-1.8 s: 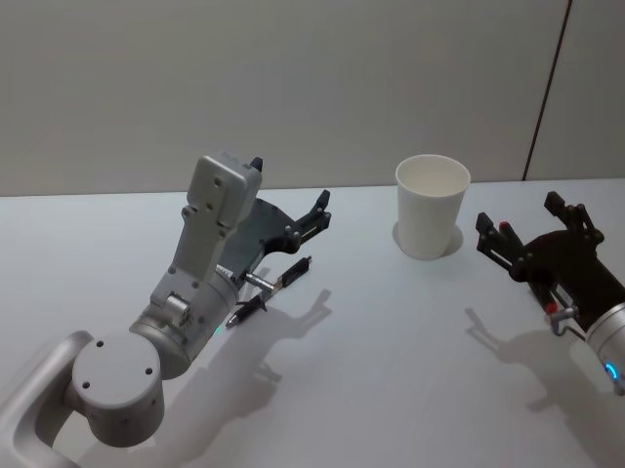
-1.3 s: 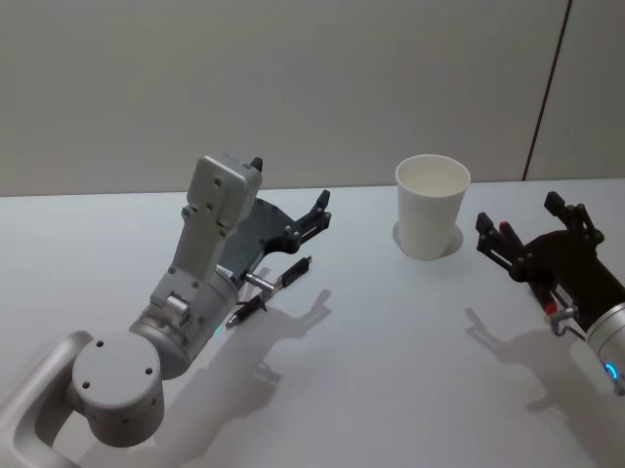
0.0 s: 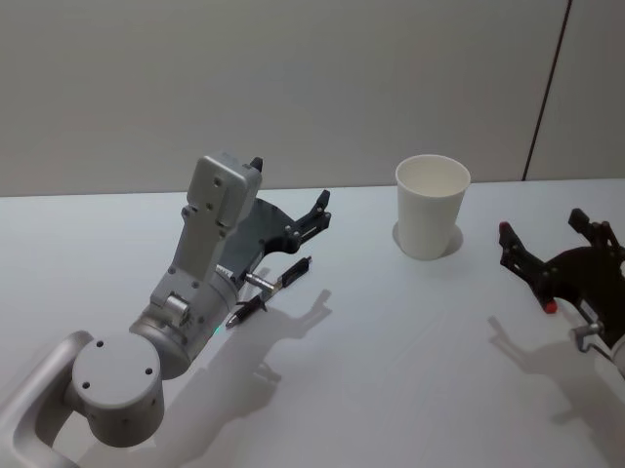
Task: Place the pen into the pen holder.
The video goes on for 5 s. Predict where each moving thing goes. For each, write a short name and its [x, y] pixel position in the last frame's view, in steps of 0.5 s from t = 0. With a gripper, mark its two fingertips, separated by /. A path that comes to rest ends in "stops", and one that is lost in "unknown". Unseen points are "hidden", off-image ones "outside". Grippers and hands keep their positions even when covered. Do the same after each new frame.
robot's right gripper: [502, 230]/[570, 212] [531, 234]/[601, 218] [561, 237]/outside [575, 230]/outside [576, 214]/outside [563, 206]/outside [537, 207]/[601, 209] [524, 210]/[588, 214] [526, 224]/[590, 227] [526, 236]/[590, 236] [511, 242]/[573, 239]

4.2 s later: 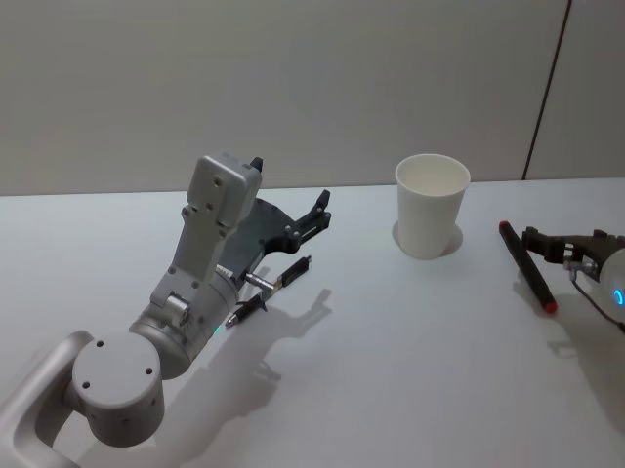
black marker with red ends: [527, 267] [527, 267] [527, 267] [527, 267] [527, 267] [527, 267] [529, 267] [532, 267] [534, 267] [535, 249] [545, 202]
robot's right gripper: [528, 229]/[594, 231] [521, 239]/[584, 237] [509, 245]/[570, 241] [508, 251]/[569, 248] [498, 250]/[558, 246] [498, 255]/[558, 251] [504, 257]/[552, 254] [520, 257]/[539, 256] [524, 258]/[536, 257] [526, 241]/[537, 240] [536, 196]/[548, 194]

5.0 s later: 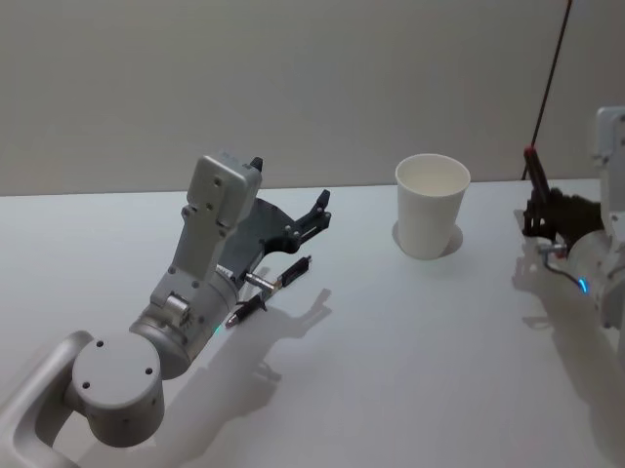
black marker with red ends: [545, 202] [521, 148] [497, 94] [474, 40] [454, 60] [434, 80] hidden hidden hidden hidden hidden
robot's right gripper: [536, 196]/[548, 194] [540, 136]/[553, 134] [515, 73]/[528, 69] [472, 57]/[485, 51] [438, 78]/[451, 72] [424, 92]/[436, 86] [416, 102]/[428, 97] [409, 109]/[423, 102] [393, 116]/[434, 96] [385, 117]/[445, 88] [408, 98]/[472, 71]

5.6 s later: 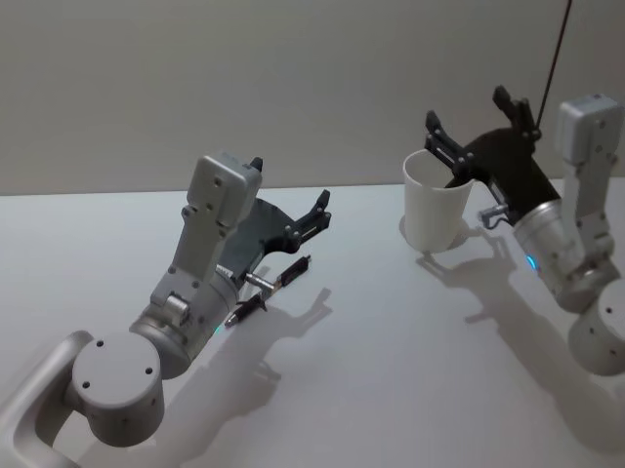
robot's left gripper: [259, 164]/[322, 196] [259, 164]/[322, 196] [259, 164]/[322, 196] [259, 164]/[322, 196] [261, 165]/[323, 197] [250, 173]/[310, 205] [234, 187]/[293, 219] [228, 205]/[284, 239] [238, 223]/[289, 259] [245, 234]/[292, 270] [244, 249]/[289, 283]
robot's right gripper: [429, 113]/[494, 88] [458, 152]/[524, 131] [475, 192]/[541, 172] [481, 216]/[547, 195] stops

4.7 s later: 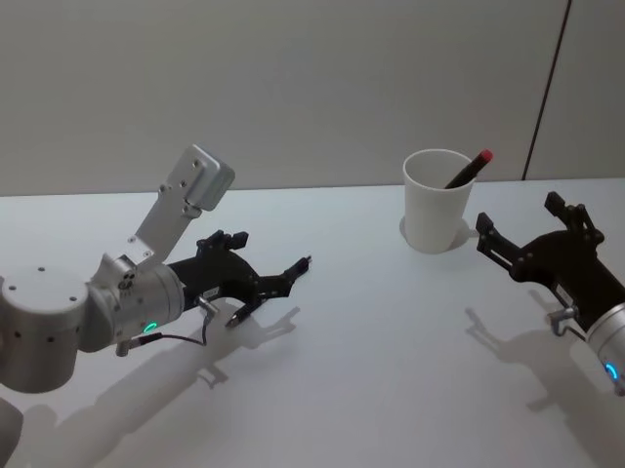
robot's left gripper: [244, 240]/[290, 275] [244, 256]/[289, 289] [245, 267]/[290, 300] [244, 271]/[288, 304] [243, 275]/[288, 307] [244, 277]/[288, 308] [246, 280]/[291, 307] [246, 280]/[292, 305] [247, 279]/[292, 305] [247, 279]/[292, 306] [249, 281]/[293, 310]

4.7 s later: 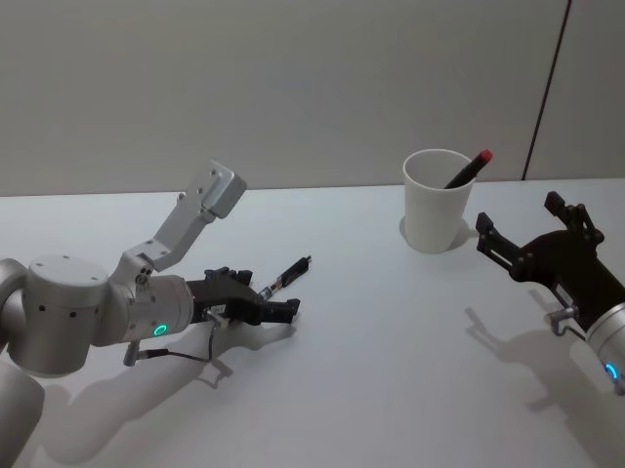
black ballpoint pen: [270, 292] [270, 292] [270, 292] [270, 292] [270, 292] [271, 293] [274, 294] [273, 279] [268, 238] [266, 181] [275, 142]
robot's left gripper: [248, 279]/[292, 308] [249, 282]/[293, 311] [249, 283]/[293, 312] [248, 282]/[293, 309] [251, 283]/[289, 306] [261, 290]/[279, 300] [265, 293]/[271, 297] [265, 289]/[271, 293] [259, 242]/[266, 245] [250, 183]/[257, 186] [271, 146]/[278, 150]

